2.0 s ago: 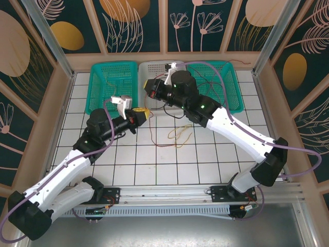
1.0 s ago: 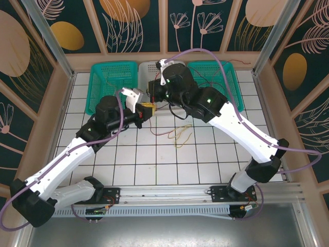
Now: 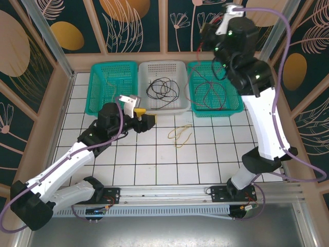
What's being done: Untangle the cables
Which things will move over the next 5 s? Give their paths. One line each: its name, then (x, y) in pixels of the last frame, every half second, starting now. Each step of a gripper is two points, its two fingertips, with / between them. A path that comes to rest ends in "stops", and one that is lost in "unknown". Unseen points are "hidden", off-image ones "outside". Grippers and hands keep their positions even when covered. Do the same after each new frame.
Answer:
red cable: (196, 69) (207, 80) (209, 85) (205, 85) stops
yellow cable: (179, 135) (179, 135) (179, 135) (179, 135) (179, 135) (179, 135) (179, 135) (176, 133) (168, 126) (161, 120) (155, 115)
robot's left gripper: (146, 110)/(156, 115) (140, 112)/(150, 113) (140, 112)/(151, 113) (137, 112)/(150, 112) (143, 118)/(155, 118) (149, 121)/(158, 120) (145, 121)/(154, 120) (140, 122)/(150, 121) (140, 119)/(151, 119) (151, 118)/(158, 119) (151, 121)/(156, 120)
robot's right gripper: (205, 26)/(205, 26) (227, 40)/(228, 40) (219, 46)/(219, 46) (218, 44)/(227, 49) (207, 71)/(217, 75) (178, 127)/(187, 129) (182, 127)/(187, 129) (183, 124)/(183, 124) (168, 116)/(168, 116) (165, 114)/(165, 114) (162, 116)/(162, 116)

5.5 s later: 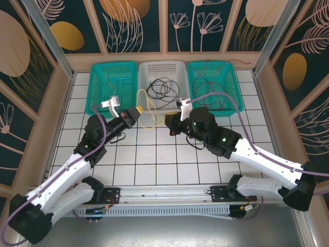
yellow cable: (149, 111) (135, 104) (136, 110) (145, 119) (147, 122) (155, 111) (159, 107) (154, 118) (149, 108) (117, 61) (111, 62)
robot's left gripper: (141, 107)/(141, 107) (128, 99)/(128, 99) (128, 105)/(128, 105) (137, 113)/(137, 113) (140, 115)/(140, 115) (133, 111)/(133, 111) (136, 113)/(136, 113) (147, 124)/(148, 124) (137, 103)/(137, 103) (102, 61)/(102, 61) (98, 64)/(98, 64)
robot's right gripper: (165, 116)/(165, 116) (155, 130)/(155, 130) (160, 112)/(171, 112) (152, 98)/(162, 96) (147, 104)/(152, 103) (177, 89)/(178, 89) (231, 66)/(231, 66) (235, 54)/(237, 59) (238, 67)/(242, 74) (211, 91)/(218, 96) (201, 99)/(209, 103)

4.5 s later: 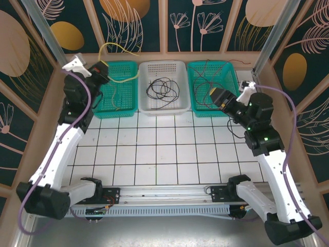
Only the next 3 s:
yellow cable: (117, 61) (111, 62) (113, 79) (114, 86) stops
robot's left gripper: (102, 62)/(102, 62) (97, 64)/(97, 64) (100, 93)/(108, 81) (86, 87)/(99, 77) (74, 121)/(91, 110) (83, 120)/(100, 114) (87, 115)/(105, 112)
robot's right gripper: (212, 90)/(219, 95) (201, 99)/(209, 103) (202, 101)/(211, 105) (210, 97)/(219, 102) (217, 106)/(234, 115) (232, 121)/(249, 129) (226, 113)/(243, 117)

